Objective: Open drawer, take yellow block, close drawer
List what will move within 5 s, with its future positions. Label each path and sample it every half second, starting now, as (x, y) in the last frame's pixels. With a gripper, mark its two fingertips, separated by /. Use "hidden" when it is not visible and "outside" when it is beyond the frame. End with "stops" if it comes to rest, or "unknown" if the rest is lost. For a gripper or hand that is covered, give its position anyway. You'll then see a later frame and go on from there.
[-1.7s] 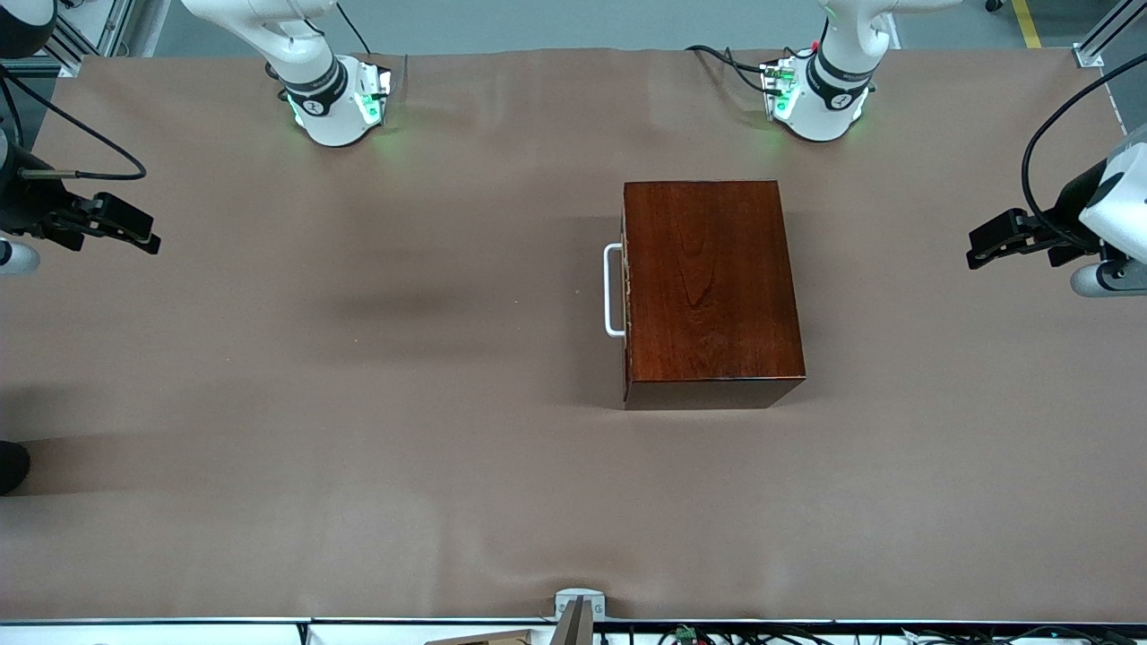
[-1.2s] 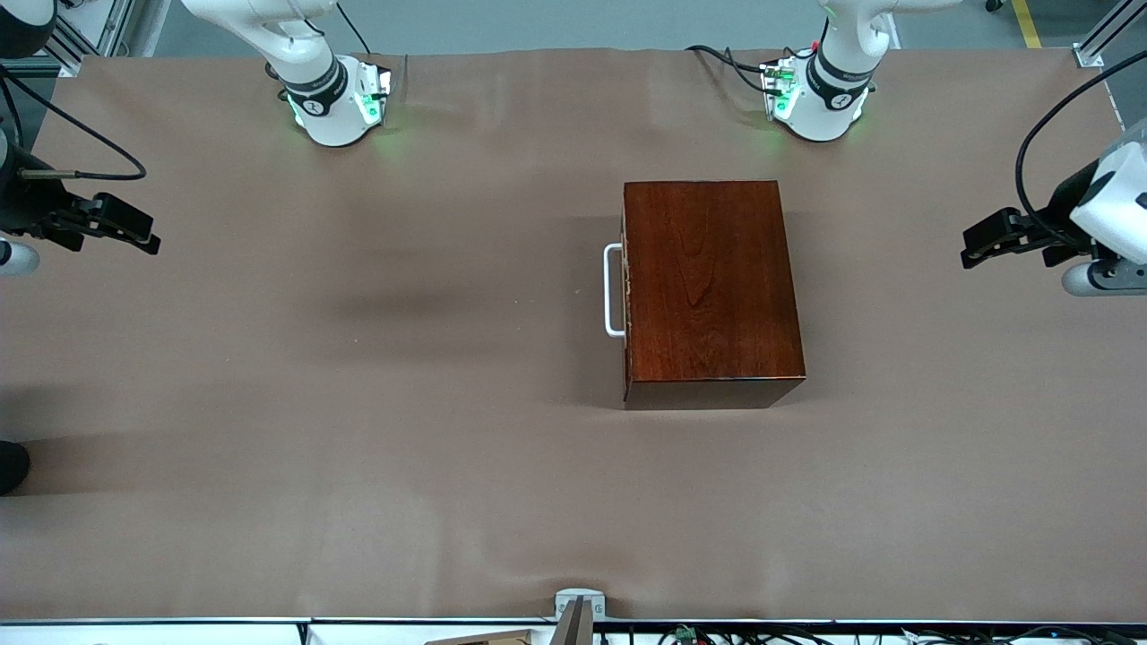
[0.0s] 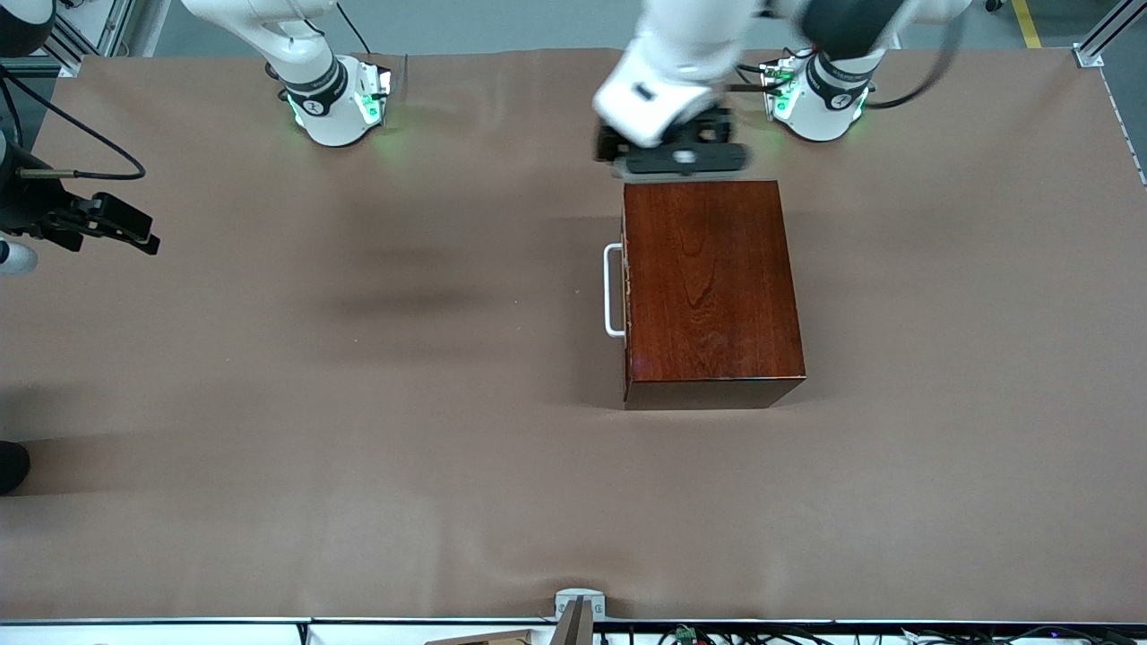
wooden drawer with white handle: (697, 296) (697, 296) (697, 296) (697, 296) (697, 296) (696, 296) (692, 296) (688, 296) (680, 296) (663, 296) (640, 296)
robot's left gripper: (616, 172)/(685, 170) (545, 195)/(605, 197) (544, 224)/(598, 225) (561, 258)/(611, 258) (562, 265)/(611, 265) (561, 278)/(609, 277) (564, 288)/(612, 286) (551, 294)/(600, 291) (539, 295)/(588, 293) (523, 293)/(572, 293) (501, 290)/(551, 292)

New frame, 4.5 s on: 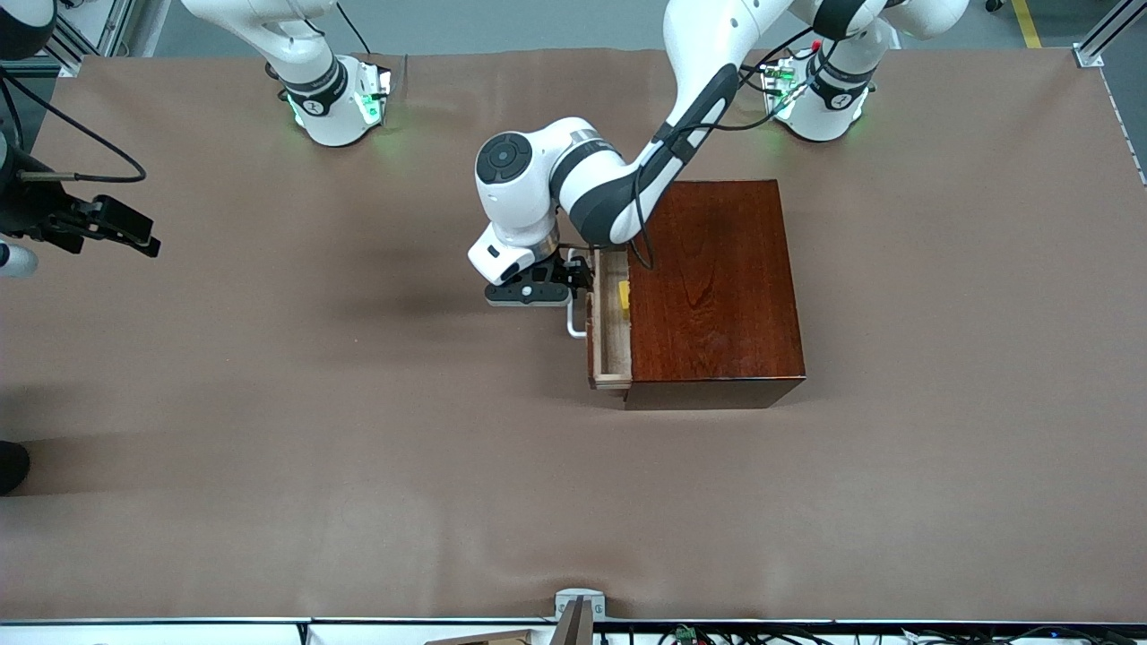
wooden drawer with white handle: (663, 296) (640, 296) (630, 296) (621, 296) (617, 296) (588, 294) (594, 295) stops
yellow block: (634, 297) (613, 297) (604, 297) (595, 297) (591, 297) (563, 296) stops
robot's left gripper: (522, 293)/(572, 293) (501, 290)/(551, 292) (484, 288)/(535, 293) (482, 287)/(532, 291) (479, 285)/(529, 290) (451, 279)/(502, 287) (452, 287)/(504, 292) (451, 289)/(503, 294) (486, 281)/(545, 281) (676, 259)/(746, 251) (856, 249)/(927, 238)
robot's right gripper: (84, 247)/(155, 250) (96, 262)/(165, 266) (114, 275)/(183, 269) (148, 295)/(215, 274) (191, 317)/(250, 286) (227, 332)/(276, 289) (247, 350)/(285, 297) (251, 356)/(285, 300) (255, 357)/(286, 300) (299, 362)/(324, 302) (430, 362)/(440, 303)

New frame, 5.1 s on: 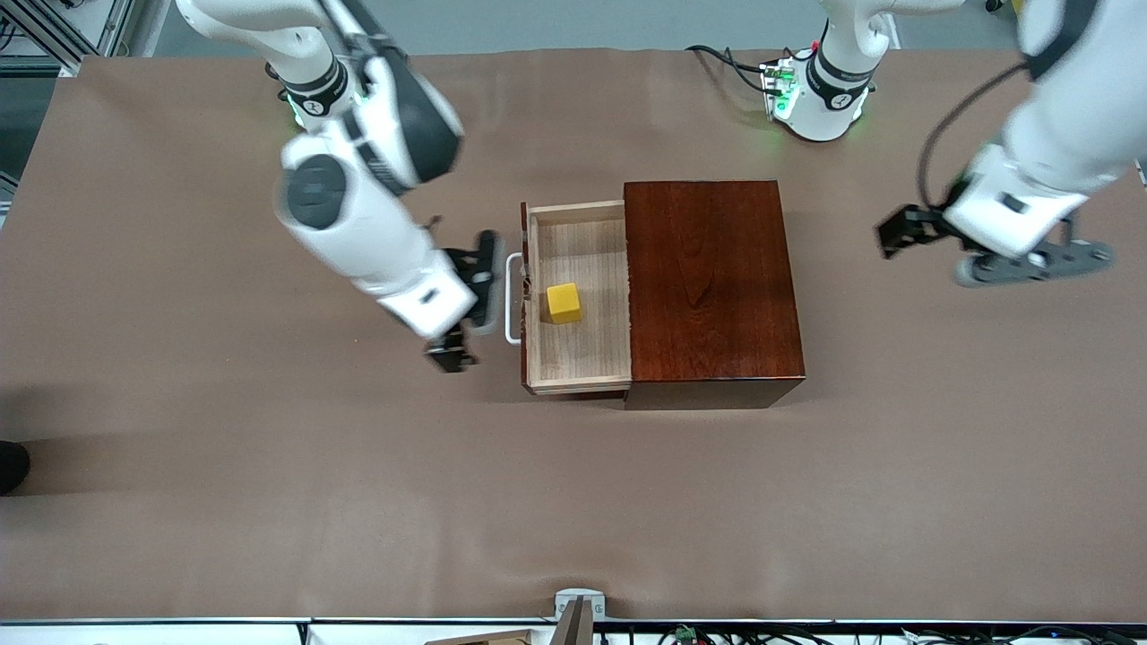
yellow block: (563, 303) (563, 303) (563, 303) (563, 303) (563, 303) (568, 301) (532, 309) (419, 341) (293, 359) (257, 347) (257, 357)
robot's left gripper: (891, 254)/(963, 246) (945, 267)/(1020, 269) (947, 266)/(1022, 268) (946, 268)/(1020, 267) (946, 268)/(1020, 266) (946, 268)/(1020, 266) (928, 265)/(1002, 266) (848, 246)/(921, 257) (695, 174)/(756, 206) (535, 169)/(558, 223) (486, 221)/(499, 270)
robot's right gripper: (472, 359)/(478, 302) (551, 337)/(549, 286) (568, 321)/(566, 272) (569, 317)/(568, 269) (567, 312)/(566, 283) (575, 314)/(574, 286) (536, 318)/(541, 288) (401, 353)/(421, 322) (268, 370)/(298, 351) (236, 346)/(267, 342) (239, 356)/(269, 358)

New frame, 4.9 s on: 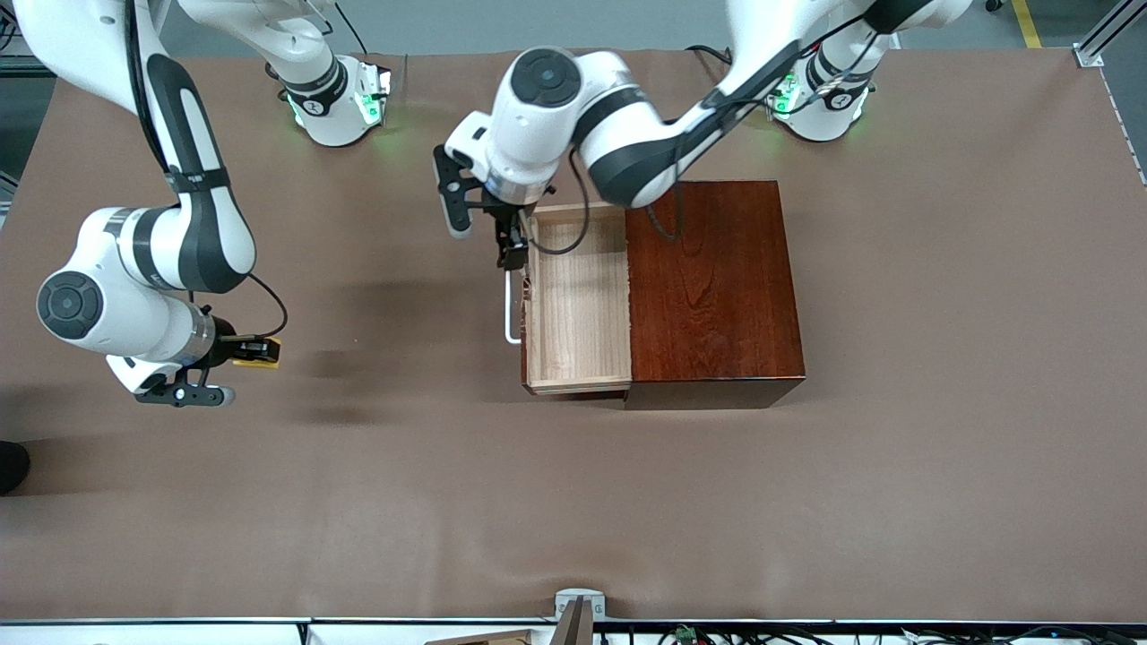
wooden drawer with white handle: (597, 297) (597, 297) (597, 297) (604, 297) (611, 297) (624, 297) (640, 296) (659, 296) (680, 296) (692, 296) (697, 296)
yellow block: (258, 355) (255, 368) (269, 376) stops
robot's left gripper: (488, 214)/(501, 264) (494, 263)/(505, 309) (499, 274)/(506, 319) (507, 274)/(513, 318) (522, 272)/(527, 318) (535, 270)/(536, 317) (551, 270)/(552, 317) (565, 273)/(568, 322) (586, 275)/(590, 324) (617, 275)/(622, 324) (606, 280)/(620, 327)
robot's right gripper: (242, 355)/(272, 356) (237, 368)/(264, 372) (253, 377)/(278, 382) (242, 376)/(286, 385) (214, 372)/(263, 378) (171, 341)/(226, 345) (110, 321)/(175, 324) (94, 291)/(164, 291) (88, 259)/(158, 260) stops

